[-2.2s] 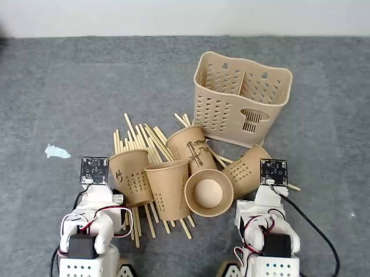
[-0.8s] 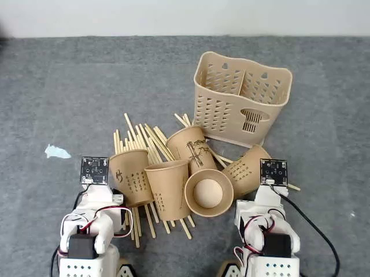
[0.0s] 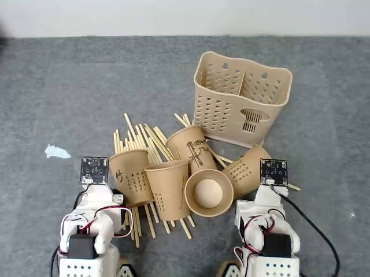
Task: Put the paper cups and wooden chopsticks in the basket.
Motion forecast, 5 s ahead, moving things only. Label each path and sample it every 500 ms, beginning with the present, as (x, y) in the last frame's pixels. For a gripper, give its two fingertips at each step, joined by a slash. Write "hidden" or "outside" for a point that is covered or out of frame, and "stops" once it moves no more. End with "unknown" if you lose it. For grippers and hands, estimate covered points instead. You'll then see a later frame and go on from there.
brown paper cup: (209, 193) (209, 192) (209, 192) (209, 192) (209, 192) (211, 191) (214, 190) (215, 179) (220, 153) (251, 104) (268, 79)
brown paper cup: (248, 172) (246, 169) (244, 167) (262, 186) (286, 216) (298, 235) (294, 227) (294, 230) stops
brown paper cup: (169, 189) (169, 188) (168, 187) (168, 186) (168, 186) (168, 186) (168, 186) (168, 185) (166, 180) stops
right gripper: (249, 193)/(254, 193) (253, 185)/(260, 185) (258, 177)/(265, 177) (243, 178)/(260, 175) (226, 184)/(253, 177) (226, 189)/(244, 183) (230, 186)/(237, 184) (233, 175)/(240, 174) (242, 149)/(249, 147) (275, 102)/(282, 100) (289, 79)/(296, 78)

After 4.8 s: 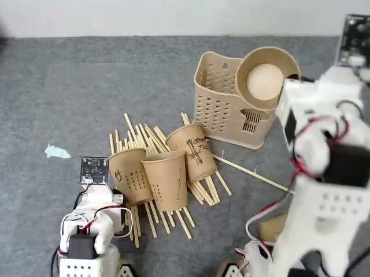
brown paper cup: (291, 229) (292, 230) (293, 230) (294, 230) (295, 231) (296, 231) (297, 231) (295, 231) (295, 231) (294, 231) (321, 229)
right gripper: (290, 78)/(297, 77) (287, 81)/(294, 80) (284, 80)/(295, 79) (281, 78)/(297, 77) (290, 114)/(308, 116) (302, 160)/(320, 166) (313, 197)/(331, 209) (309, 208)/(327, 222) (311, 212)/(324, 228) (309, 212)/(316, 219) (325, 208)/(331, 214)

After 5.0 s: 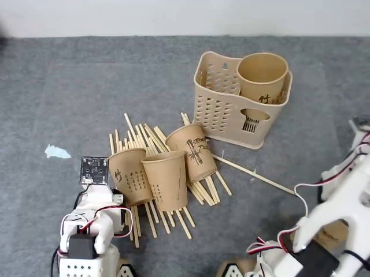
brown paper cup: (262, 83) (262, 83) (262, 83) (264, 84) (263, 88) (263, 88) (263, 90) stops
brown paper cup: (321, 229) (344, 164) (317, 60) (287, 42) (280, 65) (279, 66) (277, 70) hidden (266, 83) stops
right gripper: (325, 208)/(331, 214) (336, 152)/(343, 156) (300, 63)/(309, 59) (260, 54)/(267, 48) (258, 84)/(265, 78) (257, 84)/(264, 78) (258, 92)/(265, 85) (246, 81)/(275, 58) (211, 115)/(240, 93) (174, 153)/(203, 131) (165, 172)/(190, 152)

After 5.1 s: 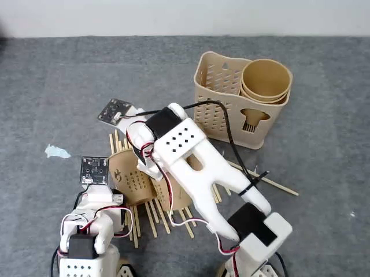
brown paper cup: (170, 182) (183, 176) (194, 130) (266, 48) (277, 48) (276, 59) (274, 65) (270, 73) (267, 79) stops
brown paper cup with bamboo print: (193, 152) (213, 146) hidden (213, 147) (213, 147) (213, 147) (213, 147) (213, 147) (213, 147) (213, 147) (222, 149)
right gripper: (163, 176)/(188, 156) (169, 173)/(178, 164) (172, 141)/(180, 134) (236, 75)/(244, 68) (251, 67)/(257, 61) (252, 80)/(259, 73) (248, 87)/(261, 77) (225, 101)/(246, 86) (204, 119)/(229, 102) (186, 144)/(209, 128) (201, 150)/(222, 137)

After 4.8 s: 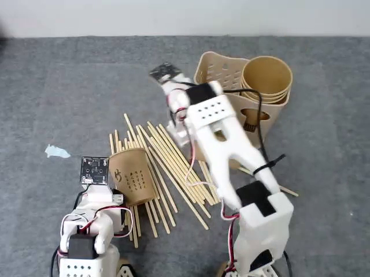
brown paper cup with bamboo print: (216, 147) (231, 151) (232, 150) (231, 151) (229, 154) (212, 155) (206, 159) (213, 175) (255, 186) (291, 191) (325, 189)
right gripper: (193, 150)/(214, 136) (213, 149)/(234, 138) (210, 151)/(231, 137) (212, 152)/(228, 141) (212, 154)/(222, 147) (202, 155)/(210, 149) (191, 163)/(202, 156) (185, 168)/(204, 154) (188, 167)/(210, 152) (230, 188)/(255, 171) (265, 216)/(293, 199)

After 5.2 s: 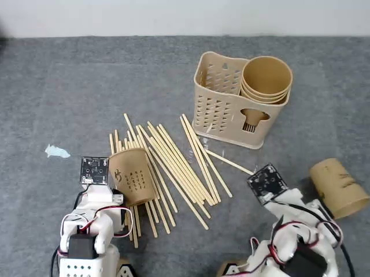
brown paper cup with bamboo print: (339, 188) (318, 189) (327, 188) (333, 188) (324, 190) (342, 184) (369, 141) (348, 110) (326, 79) (298, 66) (272, 66)
right gripper: (277, 228)/(306, 211) (292, 211)/(321, 211) (299, 205)/(327, 212) (305, 203)/(330, 212) (314, 205)/(335, 212) (319, 196)/(327, 199) (350, 159)/(358, 160) (332, 131)/(340, 130) (314, 104)/(321, 100) (301, 93)/(308, 87) (305, 102)/(324, 72)

